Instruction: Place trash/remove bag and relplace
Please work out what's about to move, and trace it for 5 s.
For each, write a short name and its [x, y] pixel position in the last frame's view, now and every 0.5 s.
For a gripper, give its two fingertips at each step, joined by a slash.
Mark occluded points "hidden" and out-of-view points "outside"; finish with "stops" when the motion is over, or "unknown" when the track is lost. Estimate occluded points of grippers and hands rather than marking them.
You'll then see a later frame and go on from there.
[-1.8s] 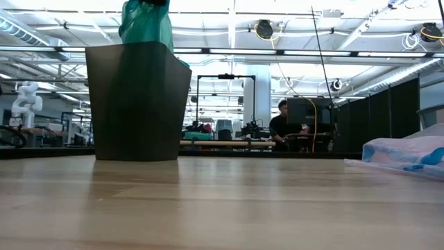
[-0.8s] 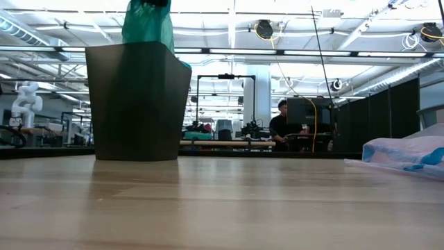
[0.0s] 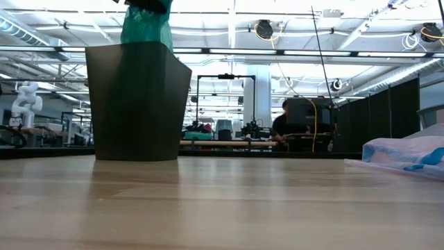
green trash bag: [144, 76] [145, 76] [145, 78] [146, 80] [147, 84] [147, 85] [147, 81] [147, 63] [148, 45] [147, 32] [146, 24]
robot's left gripper: [165, 10]/[165, 10] [167, 10]/[167, 10] [169, 7]/[169, 7] [170, 16]/[171, 16] [170, 23]/[173, 24] [167, 30]/[170, 31] [165, 29]/[168, 31] outside outside outside outside

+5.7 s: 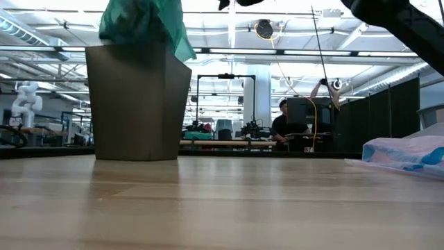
green trash bag: [144, 12] [182, 9] [234, 16] [258, 46] [279, 82] [311, 106] [310, 120] [311, 132] [309, 129] [310, 120] [314, 118]
robot's right gripper: outside outside outside [228, 19]/[228, 19] [262, 56]/[262, 56] [292, 72]/[292, 72] [308, 123]/[308, 123] [325, 161]/[325, 161] [314, 136]/[316, 136] [308, 102]/[320, 106] [307, 70]/[320, 74]

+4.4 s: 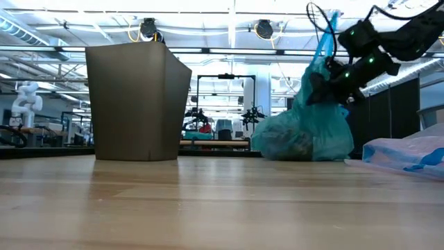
green trash bag: [309, 121] [313, 118] [314, 122] [313, 124] [314, 125] [310, 133] [309, 134] [310, 130] [311, 126] [307, 134] [307, 129]
robot's left gripper: outside outside outside outside outside outside outside [151, 5]/[151, 5] [155, 14]/[155, 14] stops
robot's right gripper: [308, 108]/[319, 110] [307, 74]/[320, 79] [312, 101]/[325, 101] [318, 85]/[330, 82] [334, 74]/[336, 74] [329, 119]/[329, 119] [331, 129]/[331, 129] [335, 91]/[335, 91] [344, 91]/[344, 91] [335, 115]/[336, 115] [331, 82]/[342, 78]

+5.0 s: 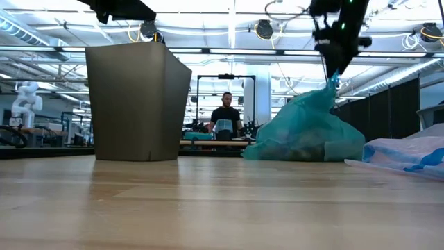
pink bag with blue drawstring: [411, 154] [411, 154] [411, 154] [411, 154] [410, 154] [408, 152] [391, 122] [349, 83] [283, 65] [268, 64] [285, 68]
robot's left gripper: [155, 15]/[156, 13] [155, 16]/[155, 16] [154, 19]/[154, 18] [154, 19]/[154, 19] [154, 19]/[154, 19] [154, 20]/[154, 20] [154, 20]/[154, 20] outside outside outside outside
robot's right gripper: [331, 82]/[342, 78] [345, 68]/[346, 69] [407, 82]/[407, 82] [401, 130]/[419, 129] [391, 165]/[412, 153] [401, 161]/[402, 161] [323, 87]/[323, 87] [262, 2]/[262, 2] outside outside outside

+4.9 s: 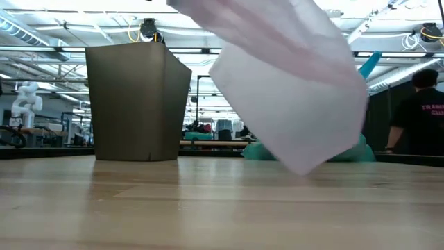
pink bag with blue drawstring: [284, 68] [285, 69] [286, 69] [261, 59] [219, 42] [198, 24] [194, 14] [182, 8] [176, 14] [157, 31] [150, 33]

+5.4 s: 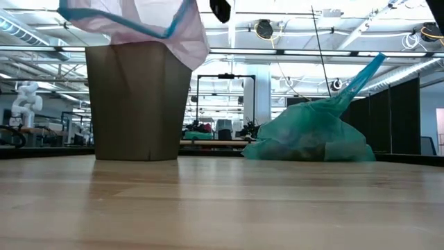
pink bag with blue drawstring: [144, 35] [143, 34] [143, 35] [142, 35] [143, 36] [145, 39] [148, 47] [149, 49] [149, 49] [149, 49] [139, 49]
dark waste bin: [137, 101] [137, 101] [137, 101] [138, 100] [116, 93] [77, 87] [66, 101] stops
robot's right gripper: [183, 1]/[183, 1] outside [199, 30]/[200, 30] [161, 58]/[161, 58] [157, 66]/[157, 66] [143, 40]/[143, 40] [175, 40]/[176, 43] [261, 21]/[259, 31] [277, 38]/[267, 52] [160, 69]/[165, 77] [45, 75]/[73, 91]

